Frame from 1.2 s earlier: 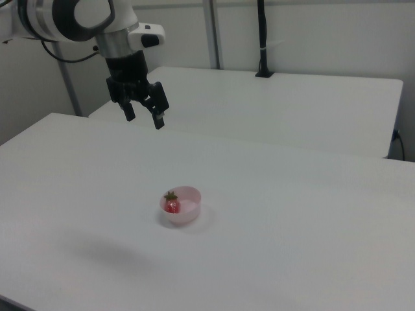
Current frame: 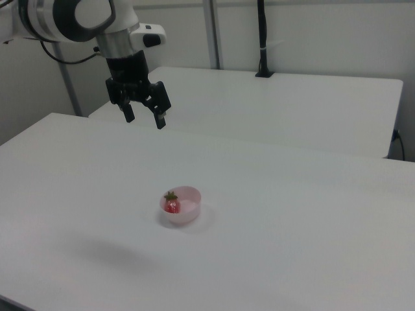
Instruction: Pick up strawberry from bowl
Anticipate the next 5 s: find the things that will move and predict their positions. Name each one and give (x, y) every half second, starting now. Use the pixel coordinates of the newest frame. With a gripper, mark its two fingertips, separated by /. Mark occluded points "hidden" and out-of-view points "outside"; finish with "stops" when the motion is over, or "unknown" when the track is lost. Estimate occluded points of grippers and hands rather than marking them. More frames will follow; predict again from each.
red strawberry: (172, 204) (172, 204) (172, 204) (173, 204) (174, 204) (176, 204) (180, 196) (202, 194) (240, 213) (255, 230) (271, 246)
gripper: (160, 127)/(132, 121) (180, 149)/(147, 149) (204, 186)/(175, 187) (195, 198)/(169, 200) (186, 203)/(162, 206) (186, 210)/(168, 212) (184, 204)/(172, 205) (208, 187)/(194, 188) (263, 228)/(248, 227) (274, 245)/(257, 245) (272, 208)/(240, 204)

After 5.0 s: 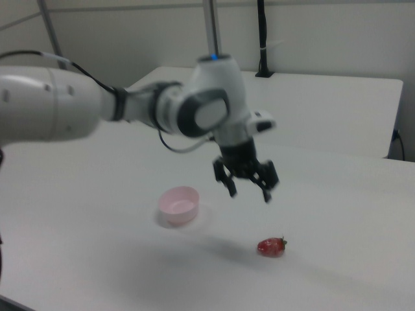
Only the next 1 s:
gripper: (268, 202)/(236, 198) (179, 137)/(153, 129) (153, 128)/(127, 121)

